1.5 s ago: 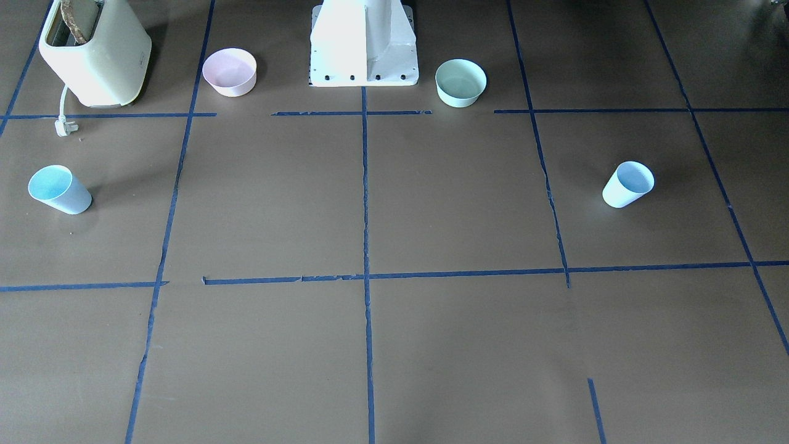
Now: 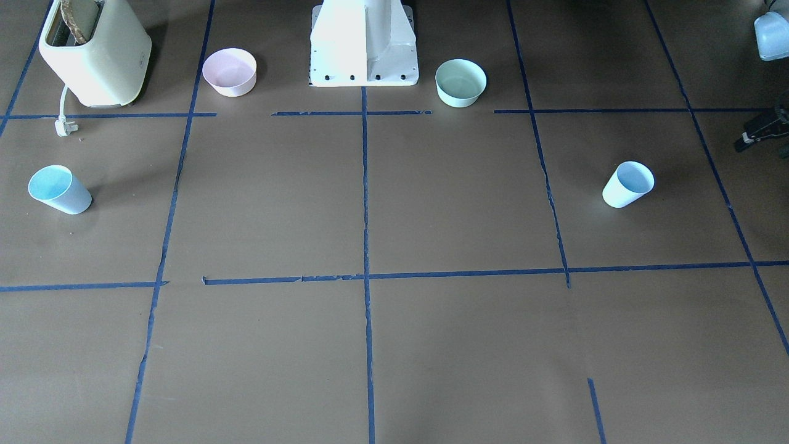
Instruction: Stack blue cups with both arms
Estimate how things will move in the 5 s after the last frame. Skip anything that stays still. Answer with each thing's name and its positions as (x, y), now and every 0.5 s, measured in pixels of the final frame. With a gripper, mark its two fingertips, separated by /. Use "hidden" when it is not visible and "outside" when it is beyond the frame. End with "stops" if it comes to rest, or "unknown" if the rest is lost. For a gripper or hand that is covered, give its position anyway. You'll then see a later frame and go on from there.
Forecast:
pale blue cup: (627, 184) (627, 184) (627, 183) (625, 182) (616, 179) (491, 166) (406, 162) (388, 172) (369, 182) (362, 195) (362, 205)
robot's left gripper: (776, 156)/(736, 150) (705, 168)/(667, 169) (681, 173)/(643, 174) (660, 177)/(625, 179) (632, 182)/(627, 182) (513, 173)/(511, 173) (403, 153)/(401, 153) (381, 167)/(379, 167) (375, 177)/(373, 177) (377, 195)/(375, 195) (375, 201)/(374, 202)

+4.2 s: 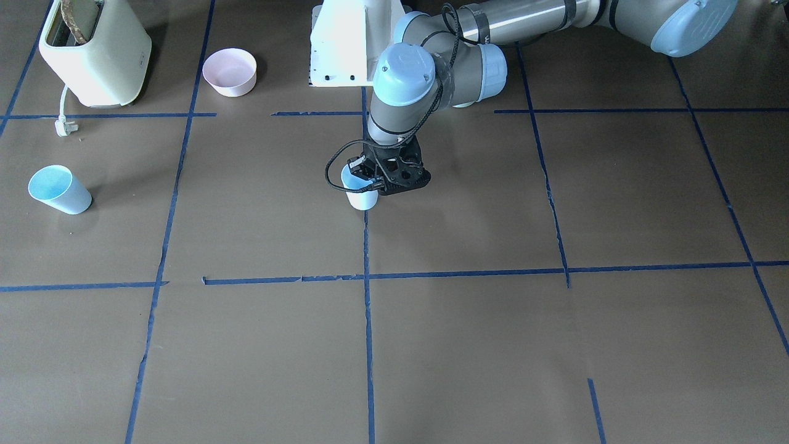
pale blue cup: (361, 186) (362, 202) stops
blue cup: (60, 190) (60, 190) (60, 190) (60, 190) (60, 190) (60, 190) (62, 190) (66, 191) (81, 191) (212, 180) (331, 173)
robot's left gripper: (376, 183)/(374, 183) (377, 199)/(375, 200) (375, 203)/(373, 203) (388, 200)/(367, 205) (446, 174)/(404, 179) (473, 166)/(431, 168) (474, 166)/(432, 168) (474, 166)/(432, 168) (491, 163)/(449, 163) (523, 157)/(480, 154) (525, 157)/(483, 155)
robot's right gripper: outside outside outside outside (6, 166)/outside (41, 181)/outside (56, 192)/(12, 199) (55, 194)/(25, 199) (67, 196)/(65, 197) (210, 178)/(209, 178) (323, 177)/(322, 177)

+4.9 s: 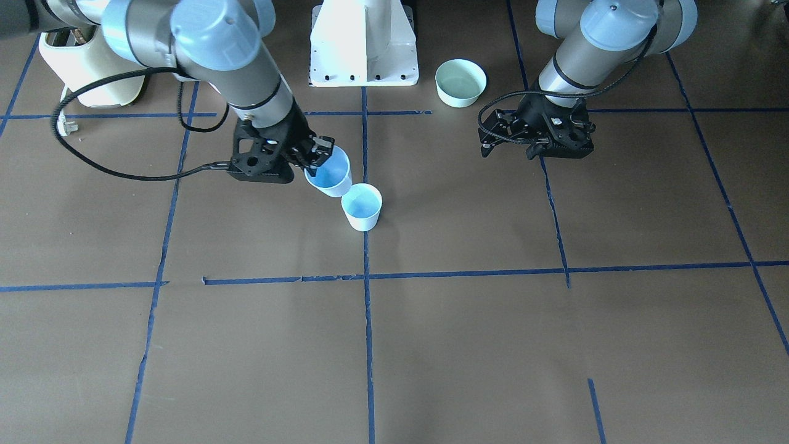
blue cup: (329, 171) (343, 179) (357, 186) (360, 192) (360, 199) stops
robot's left gripper: (525, 157)/(483, 155) (525, 158)/(484, 156) (525, 159)/(484, 157) (526, 159)/(484, 157) (526, 159)/(484, 157) (564, 162)/(521, 155) (661, 172)/(615, 162) outside/(739, 154) outside outside outside
robot's right gripper: (313, 175)/(311, 175) (340, 185)/(339, 185) (344, 187)/(342, 186) (343, 191)/(341, 191) (352, 194)/(334, 192) (330, 197)/(283, 193) (203, 201)/(153, 204) (48, 196)/outside outside outside outside

